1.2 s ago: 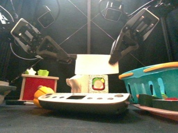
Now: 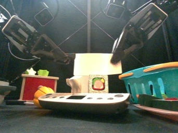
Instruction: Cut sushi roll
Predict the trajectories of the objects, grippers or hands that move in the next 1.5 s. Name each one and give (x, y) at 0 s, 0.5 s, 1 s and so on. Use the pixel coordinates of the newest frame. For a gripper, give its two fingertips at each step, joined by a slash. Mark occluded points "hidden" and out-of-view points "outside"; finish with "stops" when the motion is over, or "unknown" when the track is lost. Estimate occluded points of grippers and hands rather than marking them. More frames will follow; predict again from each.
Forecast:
toy cleaver with cream blade and dark handle: (95, 63) (95, 64) (95, 68) (94, 81)
left gripper: (68, 62)/(71, 59) (69, 63)/(71, 60) (69, 68)/(71, 64) (66, 80)/(69, 77)
right gripper: (113, 63)/(112, 60) (113, 64)/(112, 61) (113, 67)/(112, 64) (112, 80)/(111, 77)

